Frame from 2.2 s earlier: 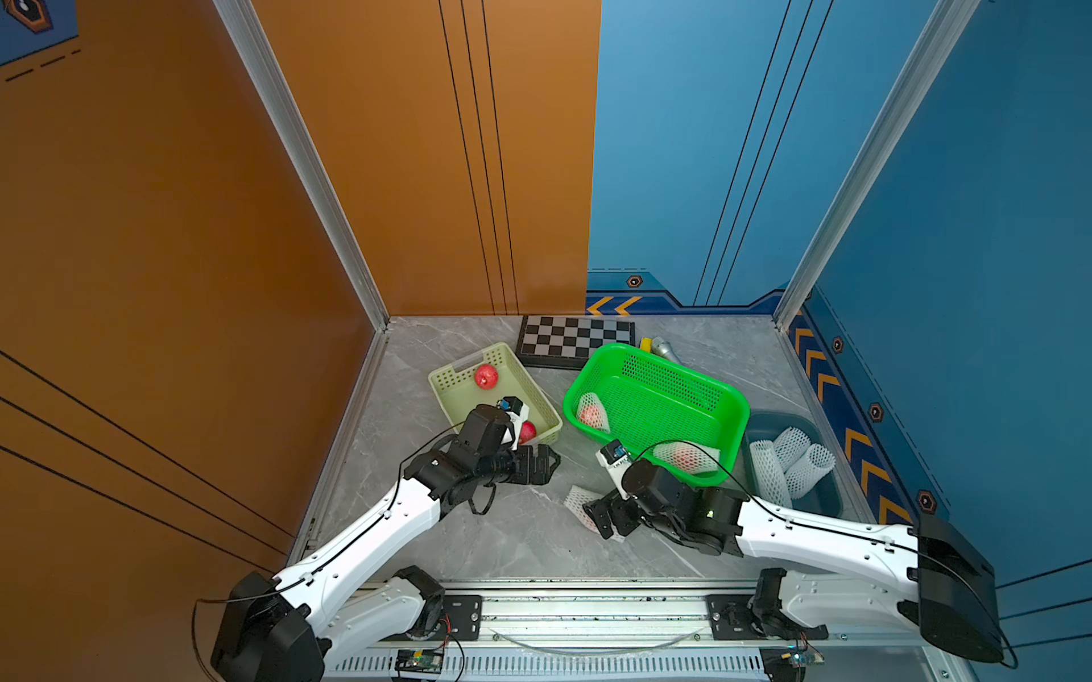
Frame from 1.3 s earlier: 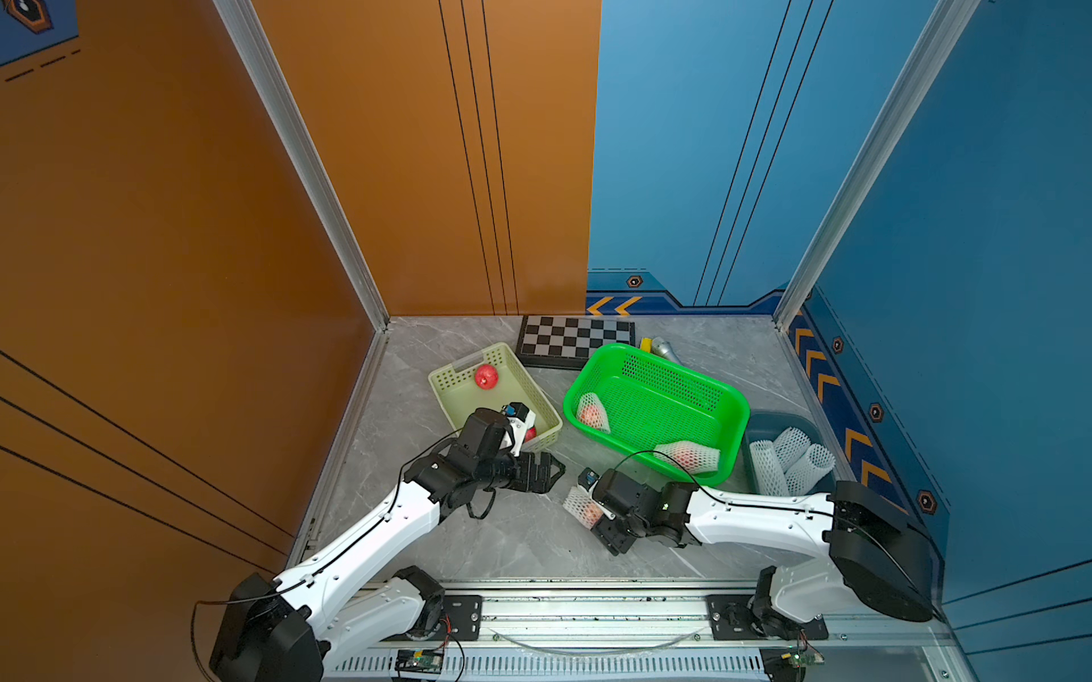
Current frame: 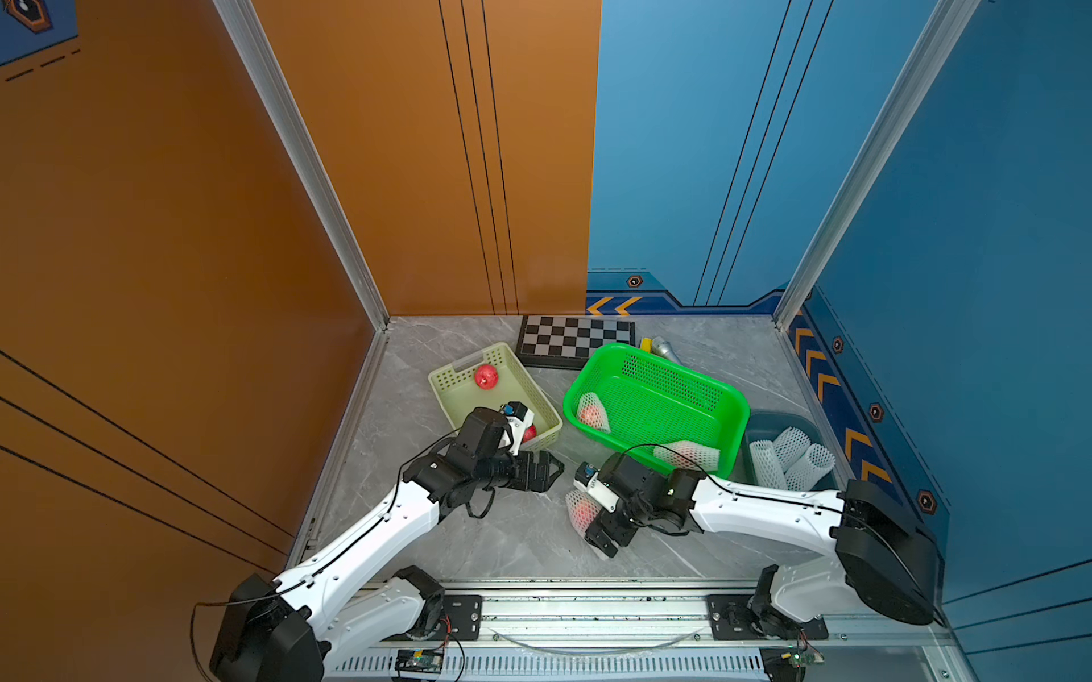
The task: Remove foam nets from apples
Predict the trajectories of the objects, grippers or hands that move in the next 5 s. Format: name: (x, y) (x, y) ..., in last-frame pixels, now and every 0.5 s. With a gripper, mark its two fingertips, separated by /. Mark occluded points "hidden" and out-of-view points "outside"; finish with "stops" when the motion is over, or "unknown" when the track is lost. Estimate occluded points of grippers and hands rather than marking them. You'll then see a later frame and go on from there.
red apple: (584, 513) (574, 508) (575, 506) (582, 505) (589, 490) (596, 486) (595, 487) (594, 485) (595, 484) (592, 485) (583, 499)
white foam net: (584, 515) (574, 509) (575, 506) (582, 505) (592, 491) (599, 489) (598, 489) (597, 487) (597, 487) (595, 487) (587, 502)
robot's left gripper: (526, 463)/(562, 468) (523, 461)/(560, 465) (524, 462)/(560, 466) (532, 467)/(566, 469) (562, 471)/(571, 472) (578, 475)/(584, 476) (576, 474)/(582, 476) (572, 473)/(578, 476) (576, 479)/(587, 484) (576, 478)/(589, 485) (541, 445)/(562, 450)
robot's right gripper: (588, 540)/(612, 504) (578, 538)/(598, 509) (588, 529)/(596, 518) (594, 527)/(595, 526) (598, 507)/(599, 505) (601, 508)/(602, 506) (601, 508)/(602, 506) (601, 506)/(602, 505) (597, 507)/(598, 506) stops

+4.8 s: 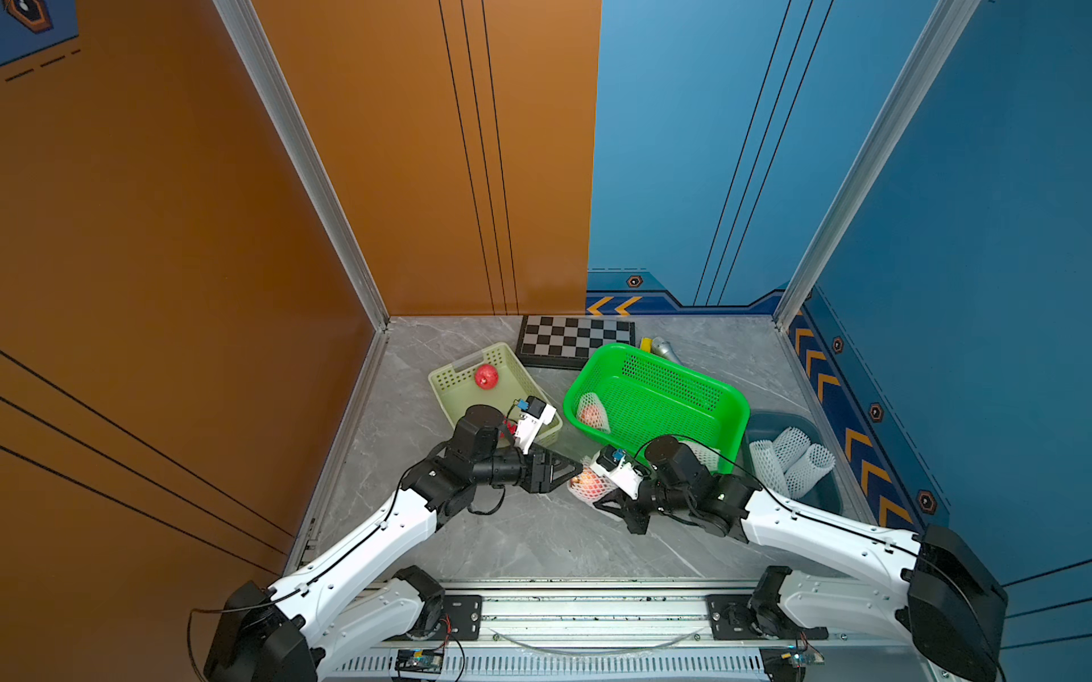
red apple: (587, 483) (577, 523) (572, 518) (558, 513) (558, 501) (582, 500) (578, 495) (580, 489) (573, 489) (573, 496) (584, 510)
white foam net: (592, 486) (580, 525) (575, 522) (561, 517) (563, 505) (586, 502) (583, 498) (587, 493) (584, 495) (587, 502) (594, 518)
robot's left gripper: (568, 462)/(581, 468) (528, 439)/(554, 441) (527, 441)/(554, 443) (526, 440)/(553, 442) (522, 438)/(550, 440) (519, 436)/(547, 437) (541, 461)/(566, 463) (571, 487)/(580, 488) (574, 479)/(575, 480) (573, 485)/(573, 485) (574, 489)/(595, 497)
robot's right gripper: (595, 505)/(596, 503) (588, 550)/(610, 511) (584, 539)/(608, 501) (571, 537)/(584, 515) (577, 516)/(577, 515) (603, 524)/(604, 523) (598, 510)/(599, 508) (596, 505)/(597, 503) (593, 520)/(618, 489) (604, 513)/(628, 482) (586, 528)/(607, 493)

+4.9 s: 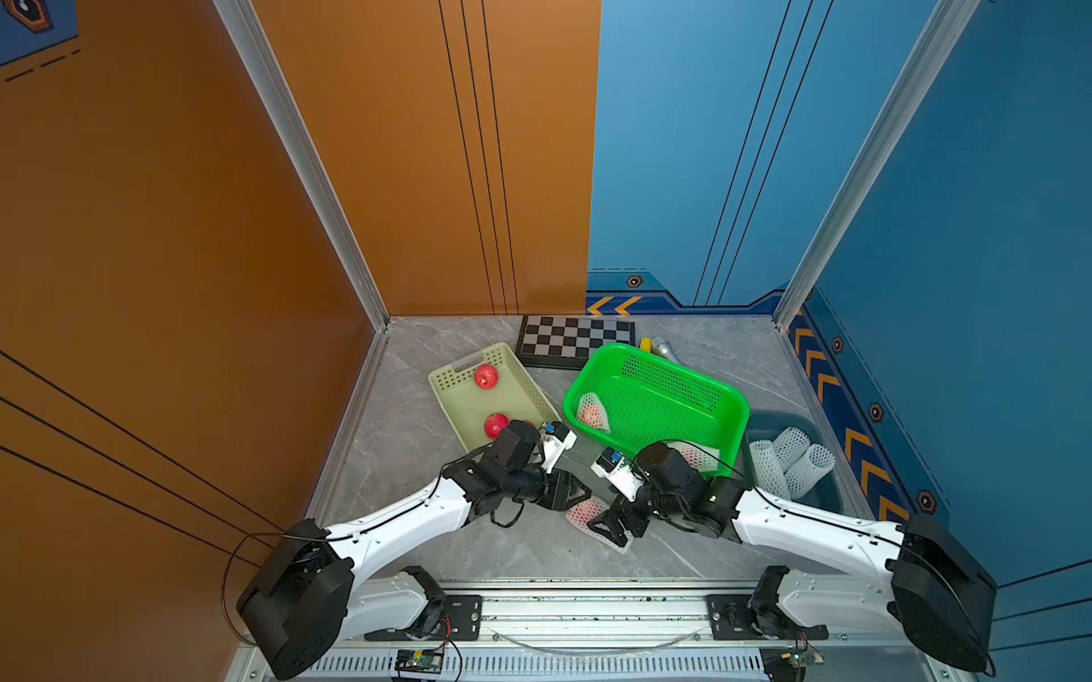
red apple: (584, 511) (584, 505) (582, 499) (581, 493) (579, 488) (575, 484) (572, 479) (626, 436) (680, 392) (593, 375) hidden
white foam net: (595, 520) (589, 508) (591, 502) (593, 495) (593, 490) (592, 484) (590, 479) (607, 492) (623, 504) (641, 459) (725, 421)
robot's left gripper: (577, 490)/(590, 495) (562, 475)/(591, 484) (550, 463)/(580, 471) (547, 480)/(578, 483) (567, 482)/(585, 483) (572, 483)/(590, 485) (569, 478)/(585, 480) (571, 420)/(588, 423) (683, 373)/(697, 380) (592, 378)/(613, 382) (503, 395)/(526, 392)
robot's right gripper: (589, 526)/(610, 491) (581, 531)/(603, 496) (585, 518)/(599, 499) (598, 503)/(599, 502) (598, 503)/(598, 502) (600, 494)/(600, 493) (600, 489)/(600, 488) (612, 507)/(613, 506) (632, 523)/(633, 523) (638, 483)/(638, 482) (713, 421)/(715, 421)

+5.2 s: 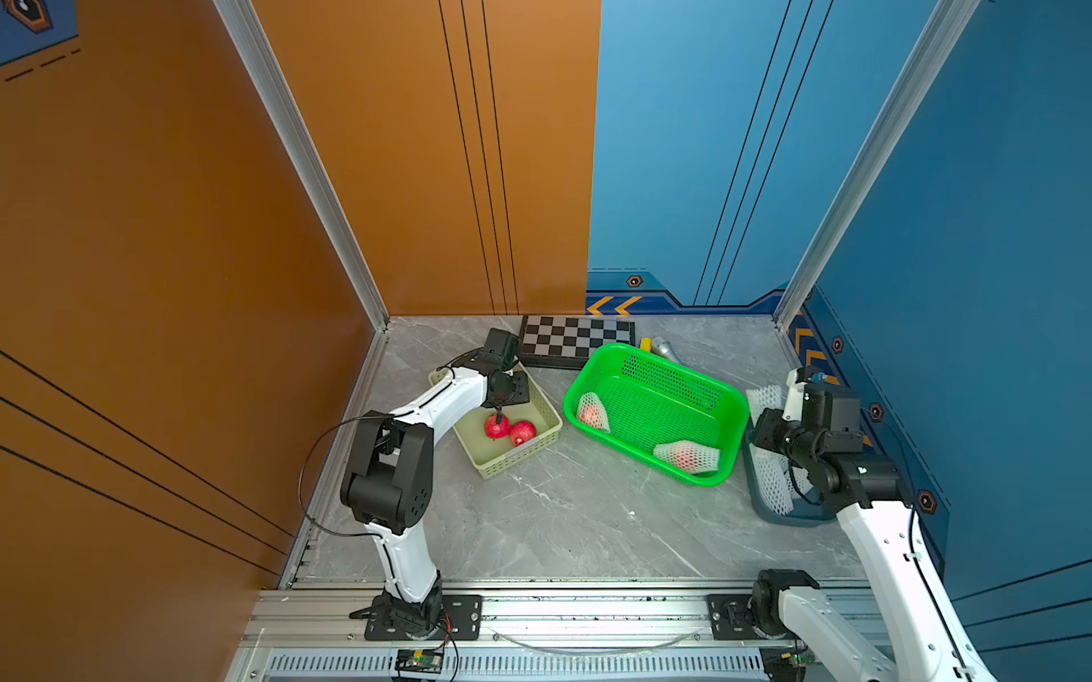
white foam net: (764, 407) (788, 426) (777, 428) (760, 425) (742, 422) (736, 424) (738, 430) (749, 442) (788, 472) (798, 478) (799, 480)
robot's left gripper: (502, 396)/(525, 392) (495, 393)/(534, 387) (604, 402)/(638, 413) (712, 422)/(735, 443) (734, 432)/(739, 437) (723, 435)/(724, 436) (732, 451)/(733, 452) (729, 448)/(740, 465) (661, 421)/(683, 444) (627, 406)/(651, 426) (615, 398)/(641, 414)
robot's right gripper: (760, 419)/(761, 419) (782, 437)/(795, 443) (769, 431)/(815, 456) (752, 420)/(792, 446) (735, 406)/(769, 431) (752, 392)/(778, 419) (744, 385)/(763, 412) (749, 394)/(752, 400) (799, 424)/(807, 433) (798, 426)/(843, 447) (790, 398)/(846, 419)

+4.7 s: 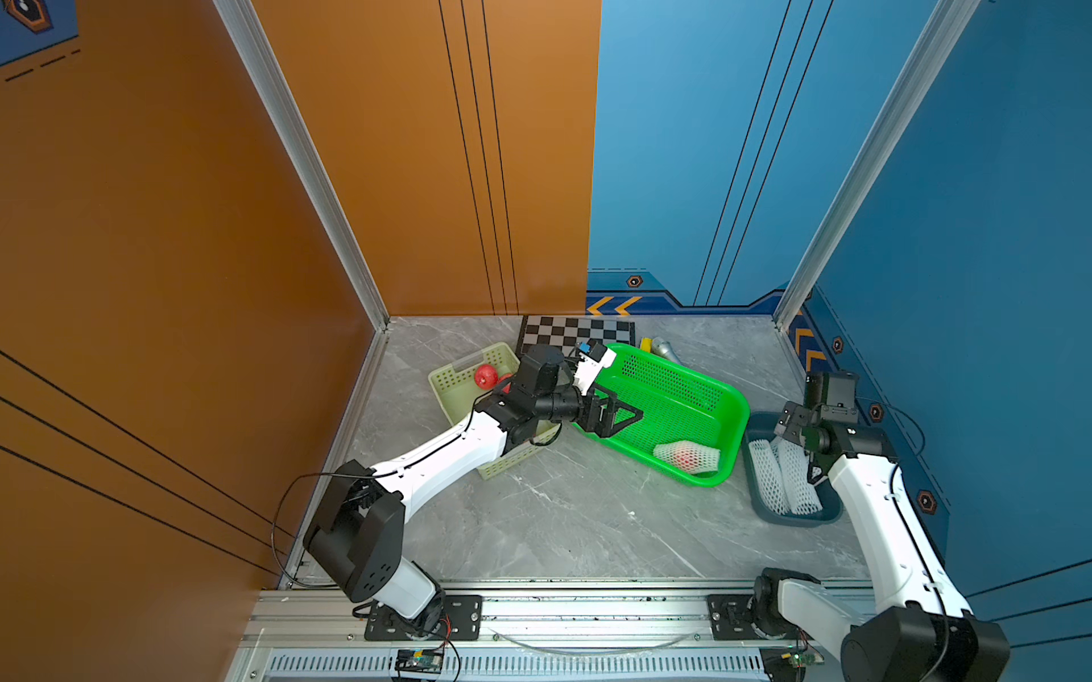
red apple: (684, 457) (684, 457) (684, 457) (684, 457) (680, 432) (638, 450) (610, 493) (609, 505) (608, 505) (604, 503) (597, 504)
white foam net: (688, 457) (688, 457) (688, 457) (688, 457) (679, 431) (635, 449) (607, 493) (608, 505) (608, 505) (604, 503) (598, 504)
robot's left gripper: (618, 398)/(642, 416) (610, 399)/(638, 413) (583, 392)/(614, 402) (569, 394)/(601, 402) (559, 392)/(592, 400) (526, 391)/(562, 398) (506, 413)/(544, 417) (509, 421)/(545, 423) stops
robot's right gripper: (795, 421)/(847, 443) (746, 385)/(796, 397) (680, 439)/(717, 437) (688, 458)/(698, 456) (688, 435)/(689, 435) (652, 448)/(653, 448) (619, 502)/(620, 501) (609, 528)/(642, 511) (611, 523)/(645, 495) (609, 528)/(633, 499) (618, 517)/(623, 512)

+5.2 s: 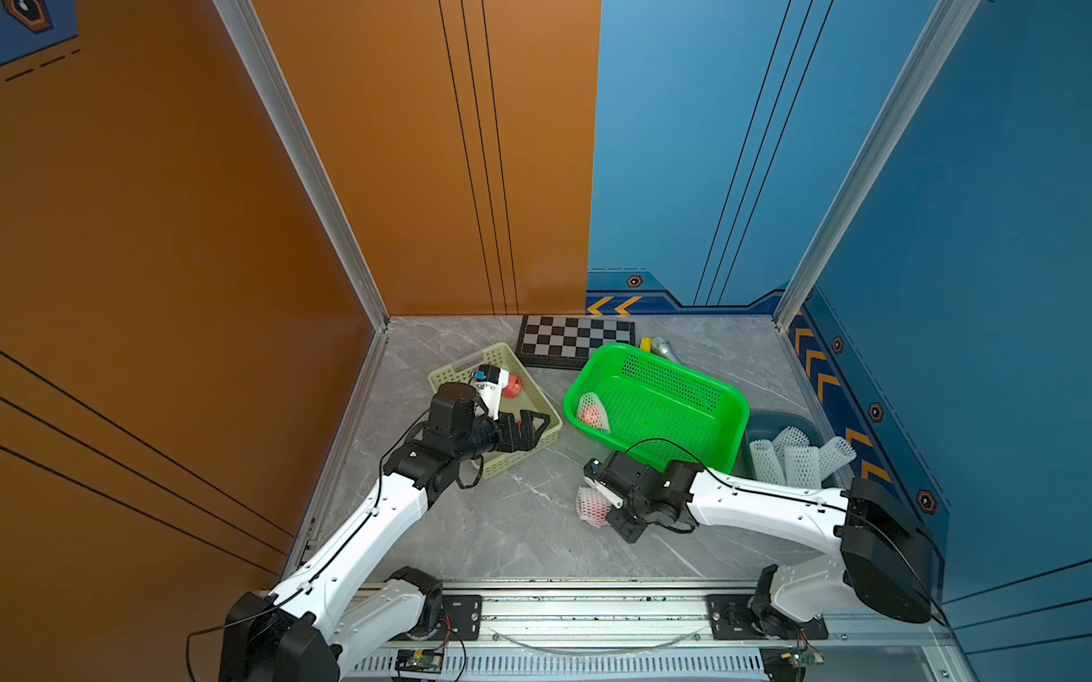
red apple: (594, 506) (595, 513) (594, 512) (593, 511) (590, 511) (588, 507) (585, 505) (588, 499) (592, 493) (598, 488) (607, 481)
white foam net: (595, 506) (595, 513) (594, 512) (593, 511) (591, 510) (592, 509) (595, 510) (595, 501) (598, 494) (606, 489) (616, 481)
robot's left gripper: (514, 417)/(548, 419) (514, 416)/(549, 418) (514, 416)/(548, 417) (515, 415)/(548, 416) (515, 414)/(549, 415) (517, 416)/(550, 416) (516, 416)/(549, 416) (518, 417)/(551, 417) (549, 464)/(582, 468) (572, 468)/(598, 473) (594, 470)/(608, 475)
robot's right gripper: (618, 517)/(618, 516) (608, 543)/(634, 506) (597, 531)/(623, 494) (605, 537)/(620, 516) (610, 526)/(611, 525) (596, 540)/(622, 505) (588, 528)/(615, 496) (598, 511)/(609, 499) (612, 508)/(613, 507) (611, 501)/(612, 500) (617, 493)/(618, 491)

